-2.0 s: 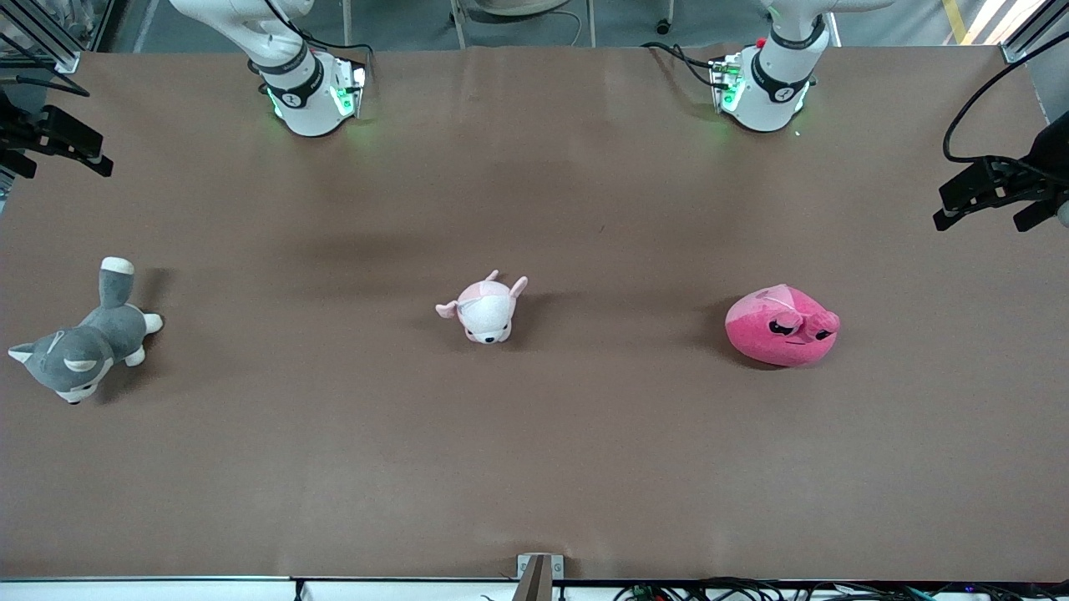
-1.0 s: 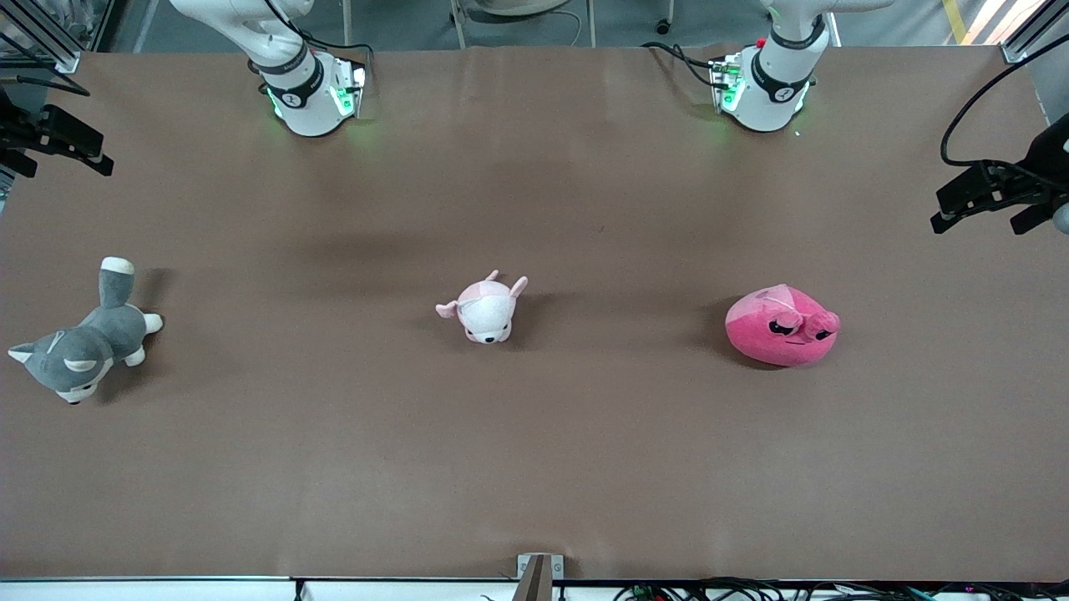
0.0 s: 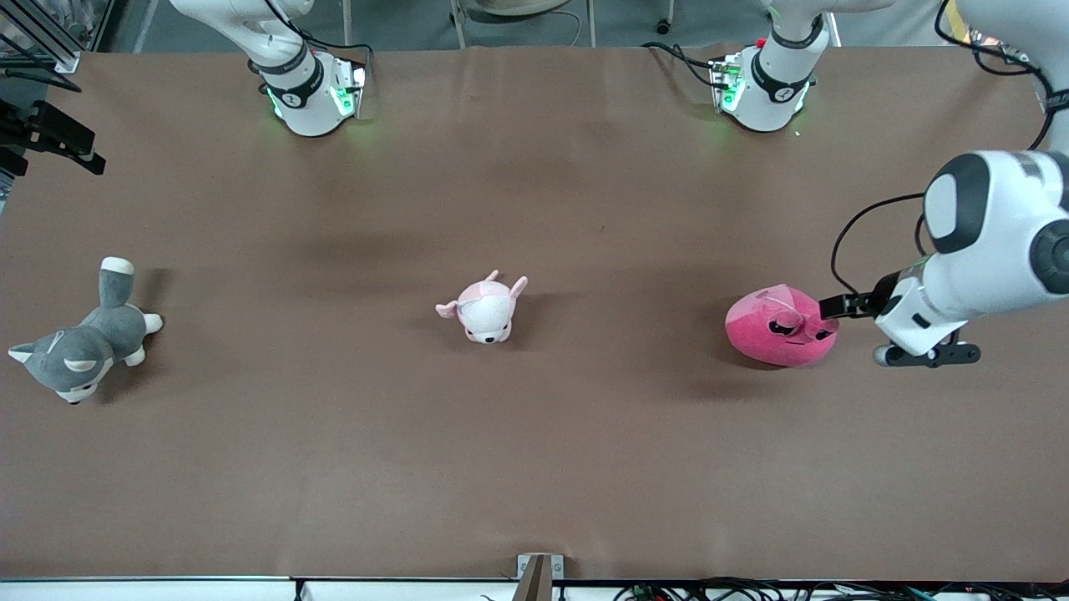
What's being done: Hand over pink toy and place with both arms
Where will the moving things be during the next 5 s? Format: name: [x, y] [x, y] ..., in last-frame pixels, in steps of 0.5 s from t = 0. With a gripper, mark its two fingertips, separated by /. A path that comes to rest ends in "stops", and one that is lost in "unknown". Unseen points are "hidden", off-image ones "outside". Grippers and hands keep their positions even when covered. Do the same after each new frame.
bright pink round plush toy: [782, 326] [782, 326] [782, 326] [781, 331] [744, 307] [667, 273] [542, 226] [478, 203] [474, 201] stops
robot's left gripper: [826, 314]/[878, 311] [809, 324]/[858, 320] [810, 323]/[842, 320] [818, 330]/[824, 329] [801, 298]/[809, 297] [683, 224]/[692, 222] [532, 167]/[540, 166] [468, 168]/[476, 167] [460, 160]/[468, 159] stops
robot's right gripper: [27, 169]/[100, 168] [22, 173]/[94, 172] [21, 175]/[94, 175] [28, 195]/[99, 195] [60, 252]/[125, 253] [120, 242]/[169, 267] [252, 217]/[284, 260] [344, 179]/[368, 230] [406, 168]/[427, 216] [424, 156]/[445, 200] [423, 155]/[439, 189]

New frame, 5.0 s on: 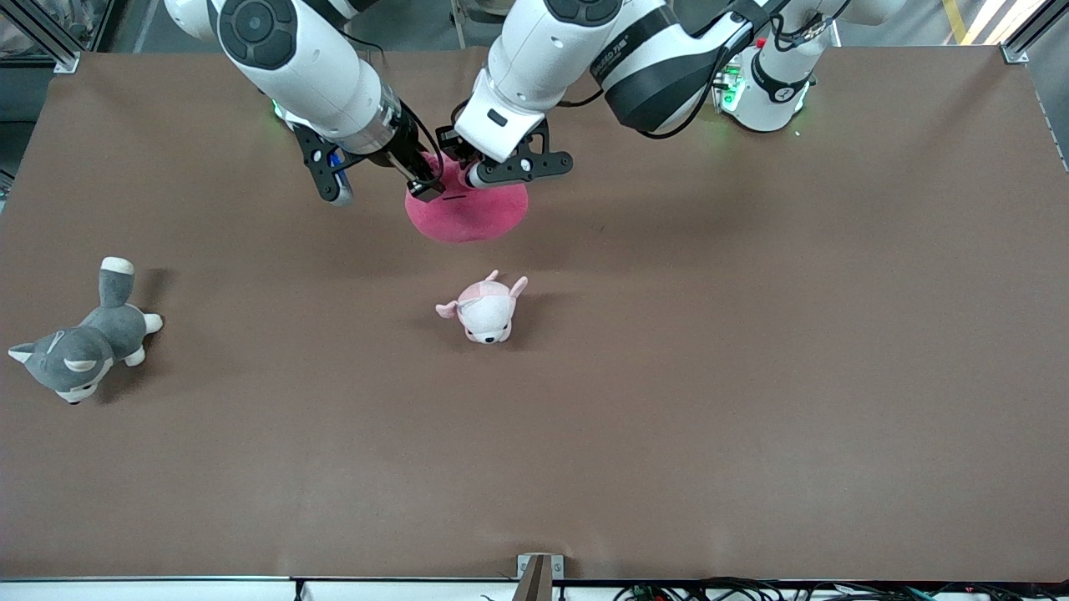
bright pink round plush toy: [466, 199] [468, 197] [463, 199] [401, 224] [339, 250] [311, 266] [295, 279] [279, 292] stops
robot's left gripper: [462, 162]/[469, 161] [462, 162]/[470, 161] [460, 162]/[471, 161] [442, 160]/[488, 156] [508, 157]/[570, 149] [709, 168]/[778, 160] [889, 185]/[961, 181] [919, 176]/[994, 173] stops
robot's right gripper: [424, 155]/[440, 189] [426, 162]/[432, 174] [427, 165]/[430, 171] [403, 173]/[406, 179] [301, 216]/[304, 222] [267, 256]/[269, 260] [242, 259]/[252, 274] [183, 272]/[222, 292] [102, 264]/[160, 269] [52, 245]/[118, 251] [63, 220]/[127, 224]

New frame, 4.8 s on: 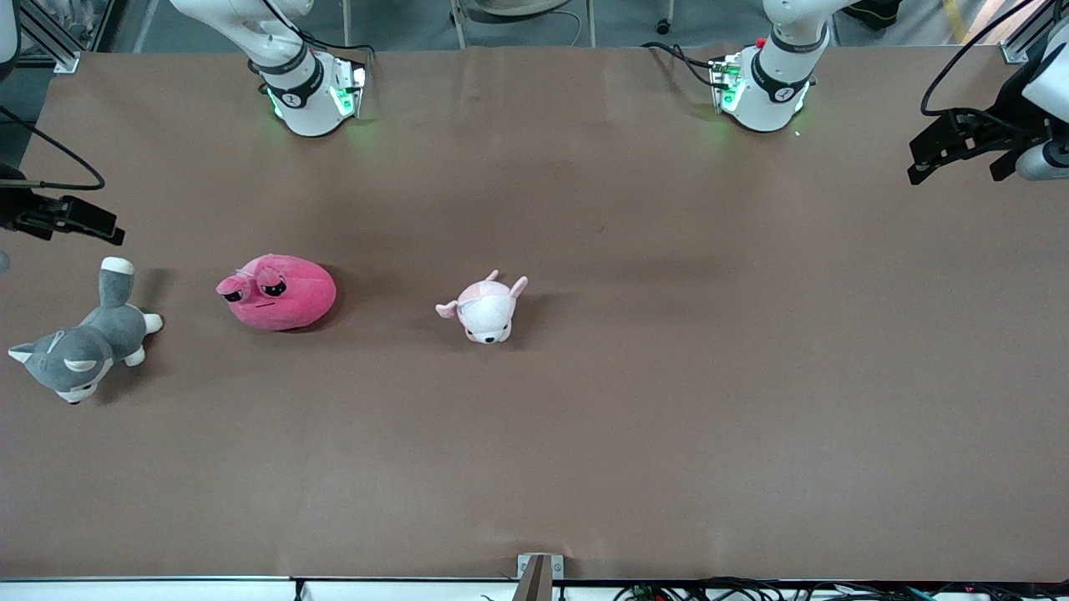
robot's left gripper: [914, 178]/[990, 175] [916, 181]/[991, 177] [919, 182]/[994, 178] [925, 194]/[1000, 191] stops
robot's right gripper: [53, 232]/[119, 237] [55, 204]/[121, 208] [44, 175]/[112, 180] [12, 159]/[85, 164] [6, 159]/[80, 162] [16, 157]/[88, 159] [11, 164]/[84, 166] stops

